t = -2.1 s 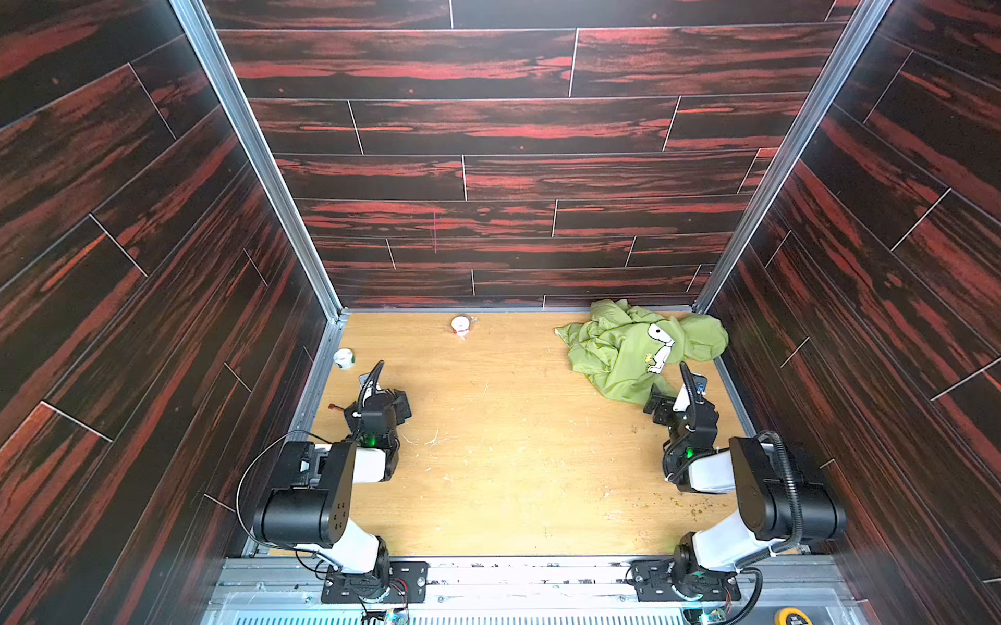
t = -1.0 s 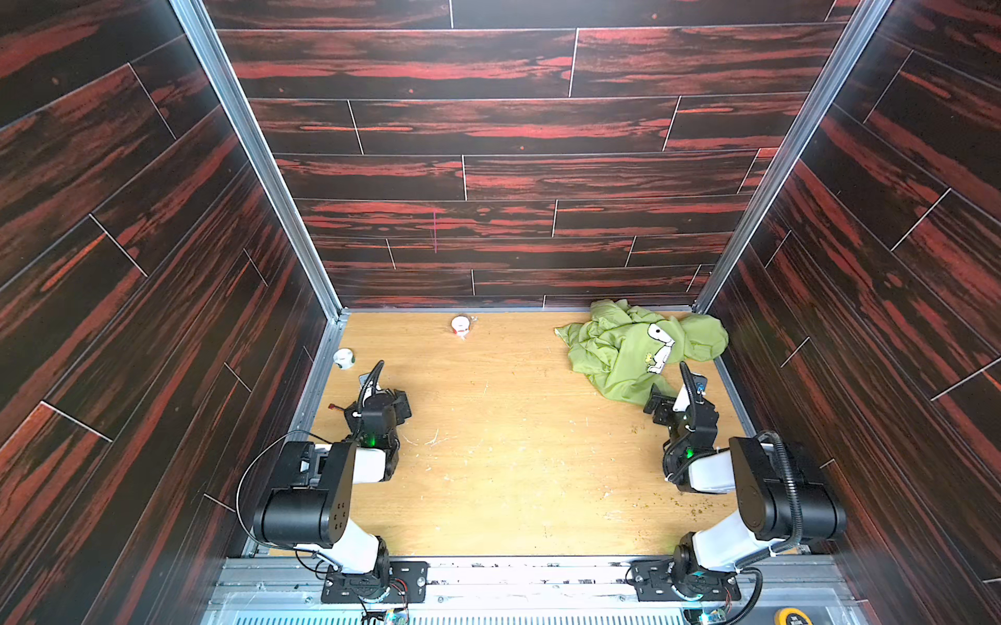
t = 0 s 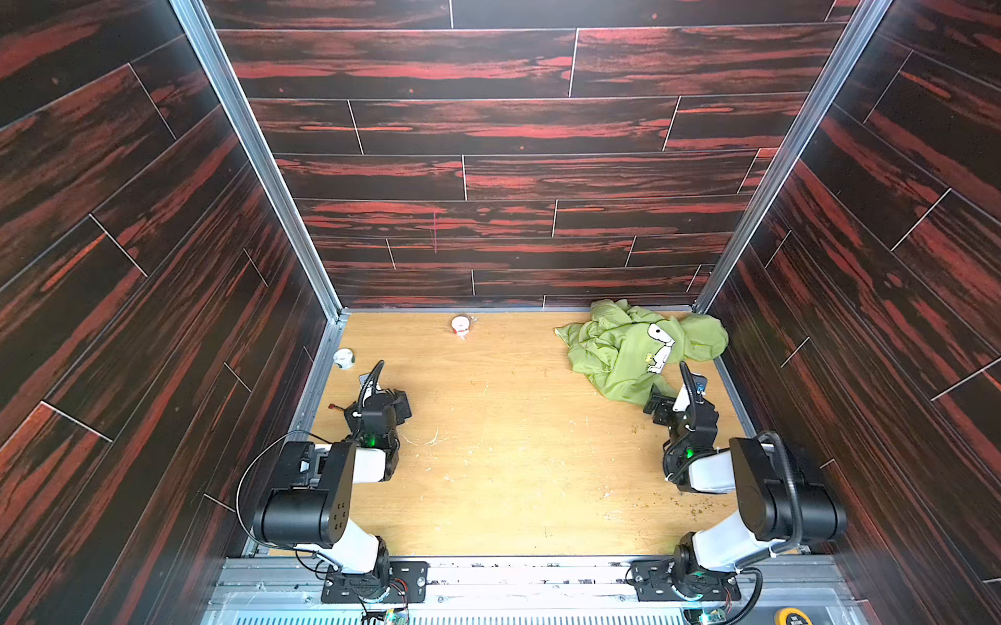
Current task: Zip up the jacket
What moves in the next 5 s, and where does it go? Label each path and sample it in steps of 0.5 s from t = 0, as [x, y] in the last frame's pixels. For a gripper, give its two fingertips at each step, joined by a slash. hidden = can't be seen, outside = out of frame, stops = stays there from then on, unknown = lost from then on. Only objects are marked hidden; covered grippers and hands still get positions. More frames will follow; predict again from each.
green jacket with white lining: [635, 348] [635, 348] [635, 348] [635, 348] [618, 354] [560, 389] [527, 420] [534, 429] stops
robot's left gripper: [356, 404]/[393, 393] [333, 354]/[373, 334] [379, 389]/[406, 363] [425, 388]/[450, 367] [430, 383]/[455, 362] [442, 384]/[466, 363] [454, 398]/[479, 378] [465, 407]/[492, 390] [497, 381]/[497, 381] [507, 362]/[507, 362] [505, 361]/[505, 361]
robot's right gripper: [654, 385]/[692, 393] [688, 301]/[727, 319] [642, 314]/[667, 335] [609, 334]/[638, 351] [610, 348]/[611, 348] [544, 346]/[545, 346] [571, 385]/[587, 392] [578, 362]/[604, 373] [522, 381]/[550, 385] [503, 439]/[531, 441] [500, 430]/[518, 434]

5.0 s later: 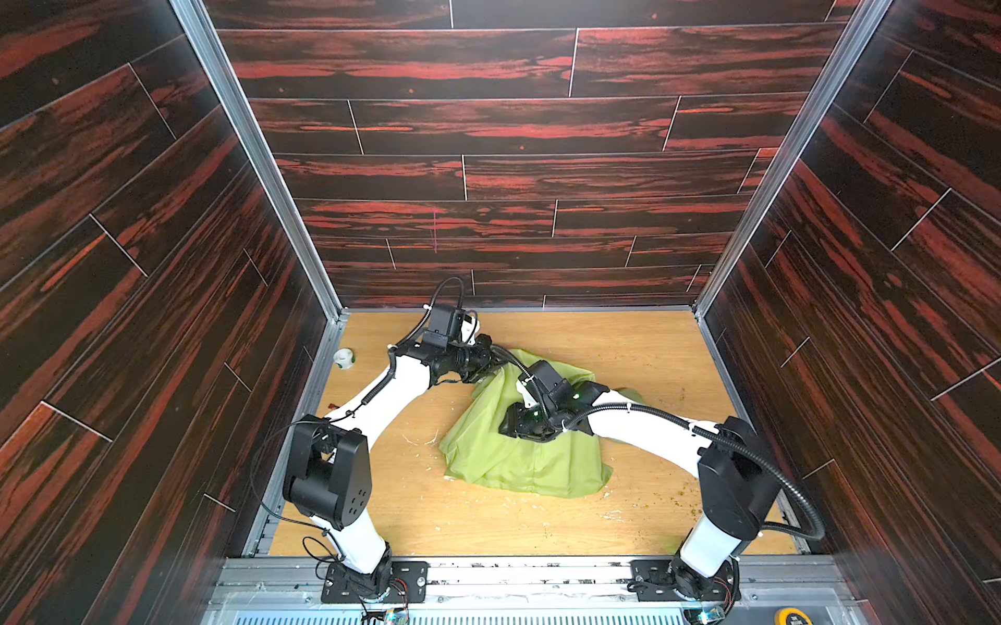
green jacket with white lining: [530, 430] [524, 423] [518, 421] [520, 422] [521, 423] [522, 424] [530, 424] [537, 420] [536, 419] [527, 400] [491, 341]
robot's left gripper: [505, 361]/[505, 361] [479, 344]/[480, 343] [473, 324]/[474, 324] [476, 326]/[476, 326] [483, 328]/[483, 327] [479, 337]/[485, 313] [459, 348]/[471, 320] [463, 374]/[478, 349] [466, 396]/[478, 373] [469, 304]/[469, 304] [442, 198]/[443, 197]
robot's right gripper: [500, 430]/[518, 434] [502, 398]/[502, 398] [464, 386]/[486, 387] [462, 370]/[484, 373] [467, 349]/[485, 353] [479, 353]/[479, 353] [522, 356]/[522, 356] [560, 375]/[560, 375] [560, 378]/[560, 378] [554, 356]/[554, 357] [540, 315]/[541, 315]

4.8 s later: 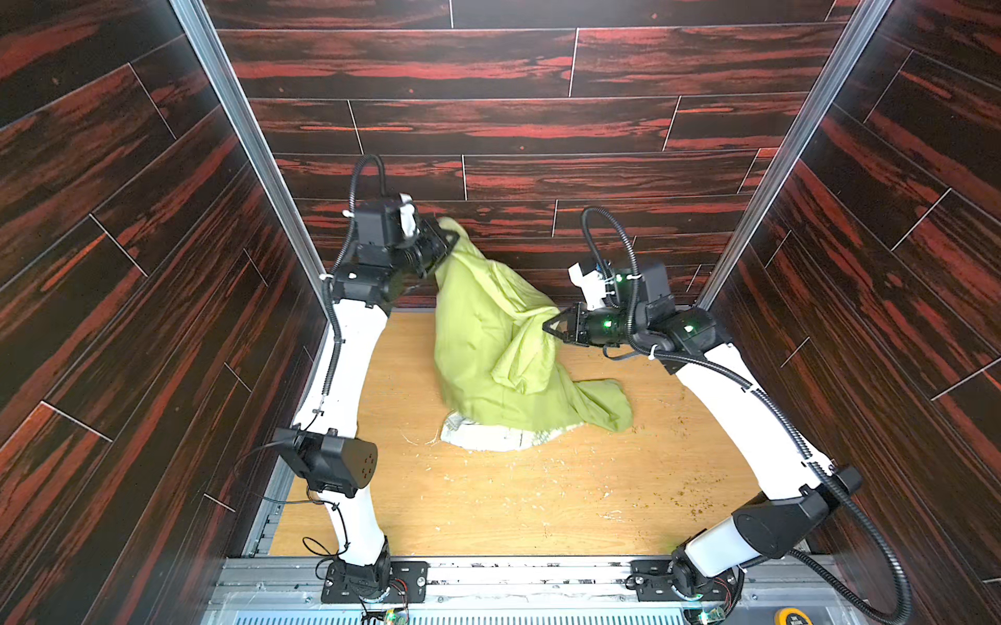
green jacket with white lining: [510, 350] [463, 327] [541, 400] [543, 408] [544, 411] [544, 411] [544, 411] [541, 410] [539, 408] [542, 404] [545, 400]
robot's left gripper: [455, 235]/[455, 235] [470, 214]/[471, 213] [566, 341]/[591, 333] [499, 345]/[529, 339] [443, 425]/[474, 416] [427, 427]/[451, 405] [434, 407]/[445, 394] [442, 398]/[443, 397] [437, 385]/[437, 384] [412, 378]/[413, 377] [408, 399]/[409, 398]
robot's right gripper: [544, 326]/[545, 326] [555, 346]/[555, 346] [630, 410]/[644, 421] [601, 363]/[622, 375] [506, 373]/[530, 370] [501, 380]/[523, 373] [498, 382]/[519, 375] [499, 392]/[515, 386] [558, 330]/[559, 330] [652, 305]/[652, 305] [664, 315]/[664, 315]

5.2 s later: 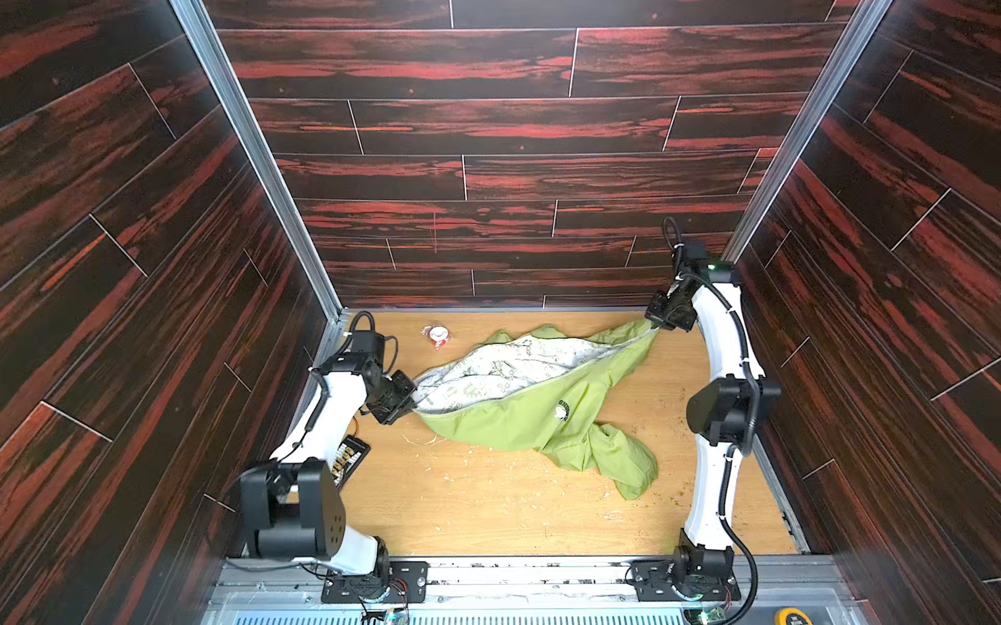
green jacket with white lining: [546, 398] [548, 400] [549, 402] [549, 402] [552, 401] [572, 398] [598, 400] [604, 400] [603, 398] [602, 394] [600, 387]
robot's left gripper: [414, 408]/[415, 407] [408, 412]/[426, 392] [427, 408]/[449, 393] [459, 403]/[480, 392] [457, 401]/[477, 391] [455, 401]/[476, 391] [465, 415]/[489, 408] [500, 444]/[526, 451] [502, 448]/[526, 456] [524, 460]/[525, 460] [534, 440]/[535, 440]
robot's right gripper: [659, 325]/[659, 325] [652, 322]/[672, 333] [631, 324]/[652, 337] [587, 394]/[607, 410] [602, 386]/[602, 386] [652, 382]/[652, 382] [648, 370]/[666, 385] [651, 395]/[672, 413] [644, 395]/[663, 410] [646, 383]/[650, 386] [638, 343]/[639, 344]

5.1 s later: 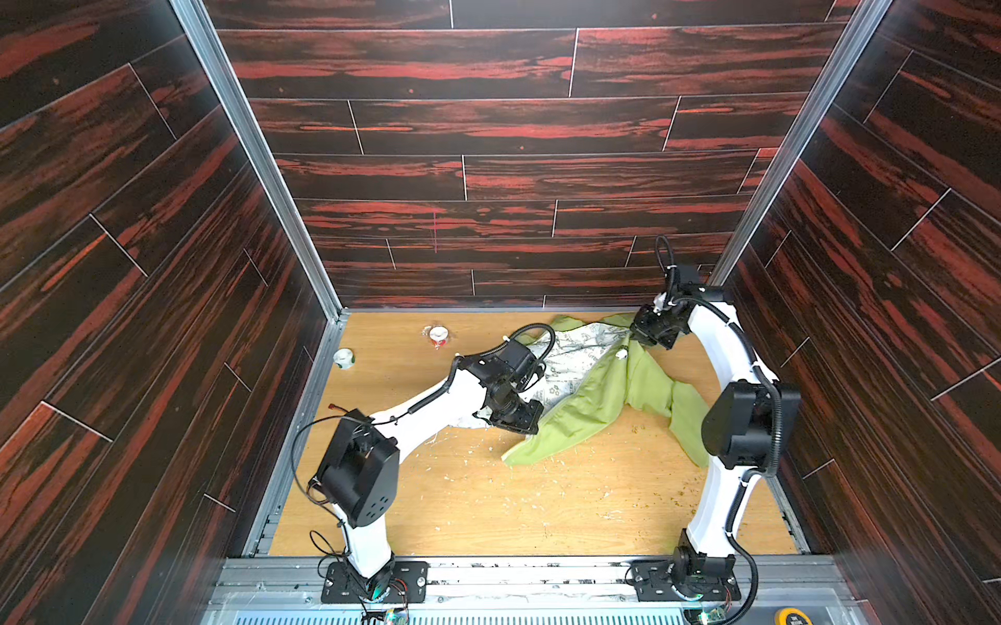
robot's left gripper: [535, 432]/[536, 433] [505, 397]/[506, 397] [481, 395]/[485, 395] [454, 389]/[481, 385] [446, 385]/[473, 378] [450, 393]/[474, 386] [460, 398]/[480, 392] [489, 434]/[492, 434] [504, 466]/[513, 467] [477, 420]/[497, 416] [494, 419]/[511, 416]
robot's right gripper: [634, 338]/[634, 338] [629, 350]/[630, 350] [620, 363]/[625, 367] [616, 370]/[636, 384] [613, 374]/[634, 388] [586, 395]/[608, 407] [569, 408]/[589, 422] [582, 402]/[601, 417] [594, 381]/[613, 393] [594, 367]/[615, 377] [555, 364]/[569, 370]

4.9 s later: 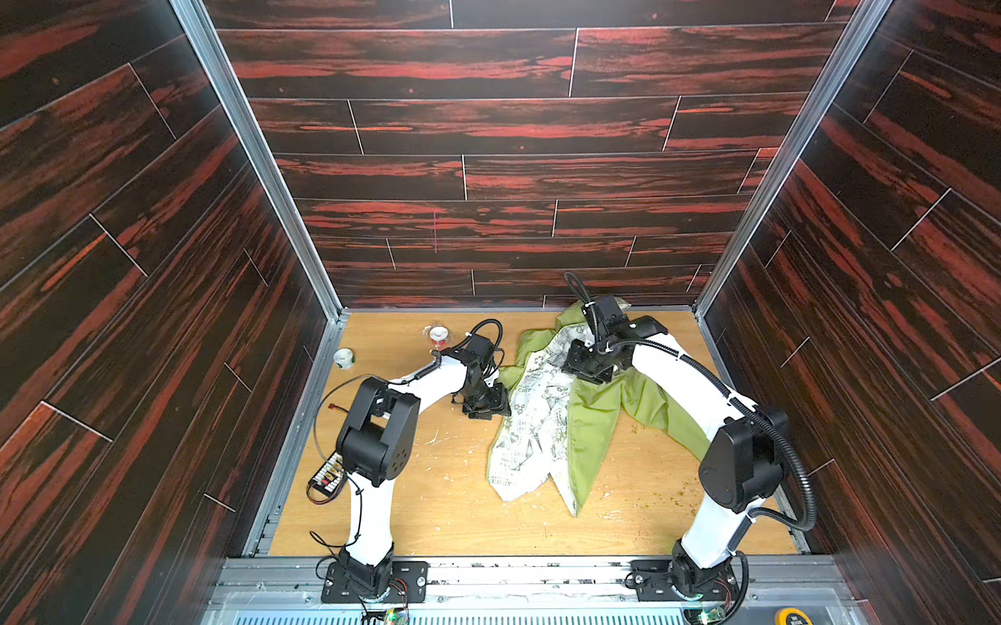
robot's left gripper: [492, 417]/[510, 414] [509, 421]/[509, 421] [510, 407]/[511, 407] [505, 416]/[506, 416] [491, 424]/[509, 421] [495, 430]/[506, 428] [500, 423]/[500, 423] [507, 404]/[508, 404] [555, 430]/[557, 430] [532, 420]/[552, 421] [497, 444]/[521, 442]
robot's right gripper: [564, 370]/[578, 376] [527, 354]/[541, 362] [518, 351]/[533, 360] [523, 363]/[538, 372] [530, 367]/[534, 370] [527, 367]/[528, 368] [525, 346]/[526, 347] [543, 334]/[543, 335] [603, 383]/[603, 384] [606, 362]/[616, 377] [581, 395]/[596, 410]

